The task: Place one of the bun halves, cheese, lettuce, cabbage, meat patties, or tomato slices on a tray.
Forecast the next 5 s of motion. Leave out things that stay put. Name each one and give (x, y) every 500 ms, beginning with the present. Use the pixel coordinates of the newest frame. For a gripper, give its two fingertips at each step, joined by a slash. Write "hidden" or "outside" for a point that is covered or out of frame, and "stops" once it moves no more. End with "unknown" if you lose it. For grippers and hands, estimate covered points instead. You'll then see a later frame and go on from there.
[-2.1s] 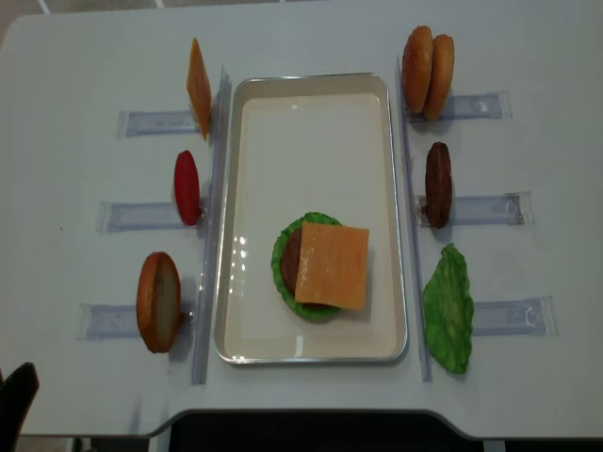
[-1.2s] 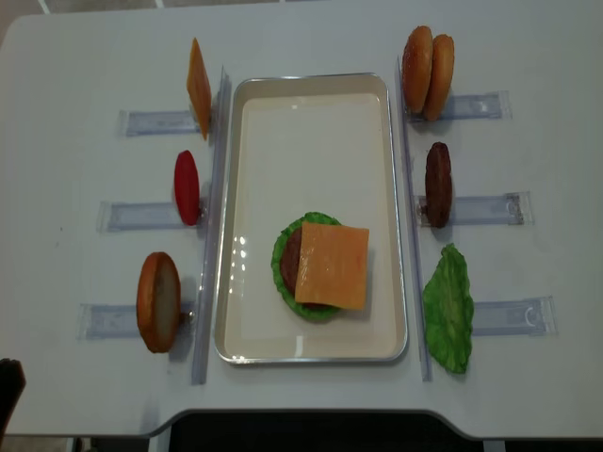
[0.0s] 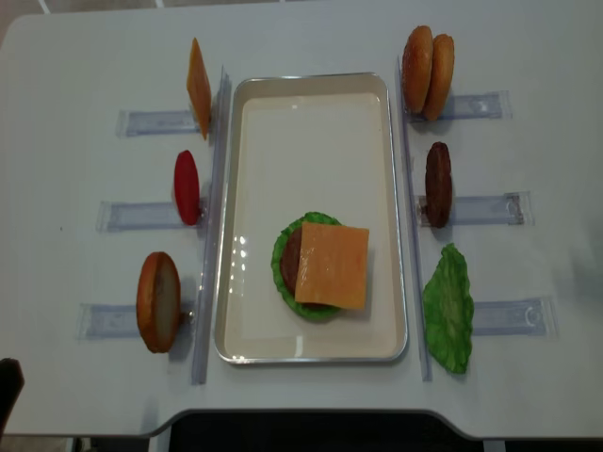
right gripper: outside outside (589, 12)/(601, 13) outside outside outside outside outside outside outside (397, 28)/(435, 29)

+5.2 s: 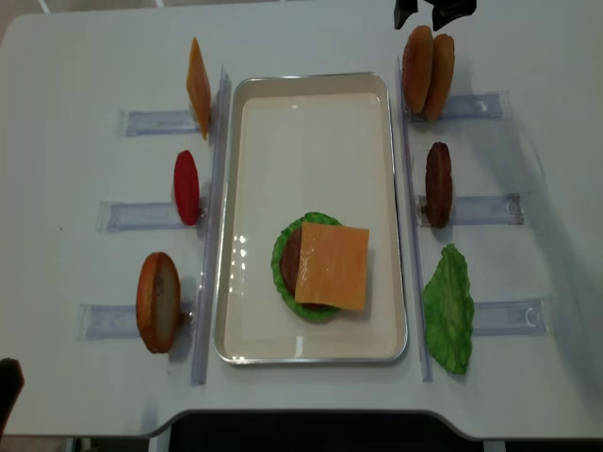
sesame top bun half: (417, 70) (417, 70) (417, 70) (417, 70) (417, 69) (416, 68) (416, 69) (415, 71) (410, 54) (408, 26) (406, 32)
right gripper: (397, 28)/(435, 29) (398, 21)/(436, 21) (400, 22)/(437, 21) (399, 35)/(437, 34) (396, 53)/(436, 49) (394, 57)/(435, 52) (402, 61)/(432, 54) (403, 65)/(431, 57) (399, 45)/(426, 39) (396, 13)/(425, 10) (393, 19)/(424, 14)

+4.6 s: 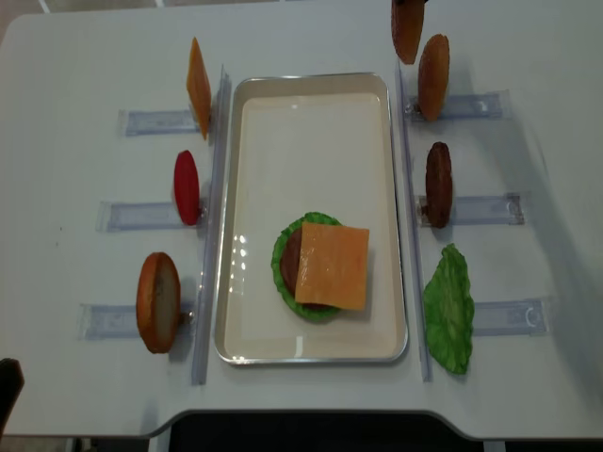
sesame top bun half: (408, 18) (405, 38) (402, 58) (384, 94) (346, 151) (318, 198) (302, 231) (297, 240) stops
right gripper: (396, 4)/(425, 1) (392, 25)/(423, 20) (389, 46)/(421, 38) (373, 82)/(405, 76) (340, 137)/(371, 137) (314, 181)/(345, 186) (297, 212)/(328, 218) (293, 221)/(323, 227) stops

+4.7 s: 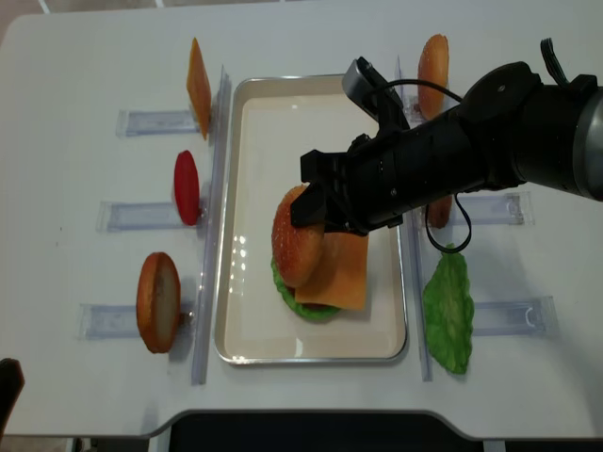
sesame top bun half: (298, 236) (296, 237) (291, 239) (289, 247) (289, 250) (291, 248) (291, 250) (290, 253) (293, 251) (295, 258) (301, 251)
right gripper: (294, 218)/(325, 226) (292, 217)/(322, 227) (288, 219)/(318, 230) (285, 226)/(316, 237) (286, 229)/(317, 240) (288, 226)/(319, 237) (288, 228)/(319, 238) (288, 231)/(319, 241) (292, 229)/(322, 240) (294, 235)/(323, 246) (301, 228)/(328, 239)

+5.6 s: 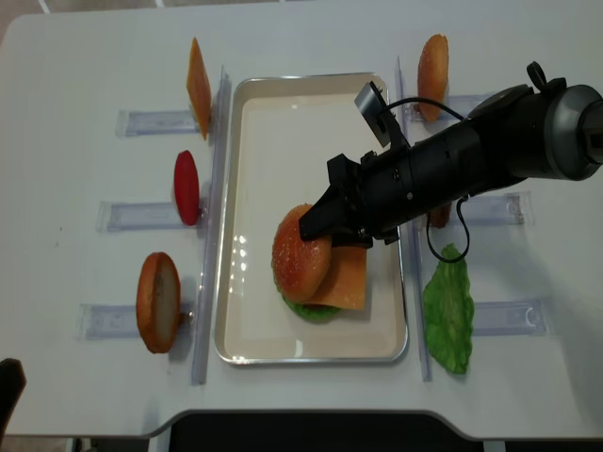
right gripper: (301, 231)/(329, 242) (309, 216)/(334, 231) (317, 202)/(339, 219) (325, 172)/(350, 186) (350, 131)/(381, 141) (410, 87)/(447, 89) (491, 66)/(532, 65) (561, 65)/(601, 68) (573, 99)/(601, 103) (589, 182)/(601, 187) (601, 252)/(601, 258)

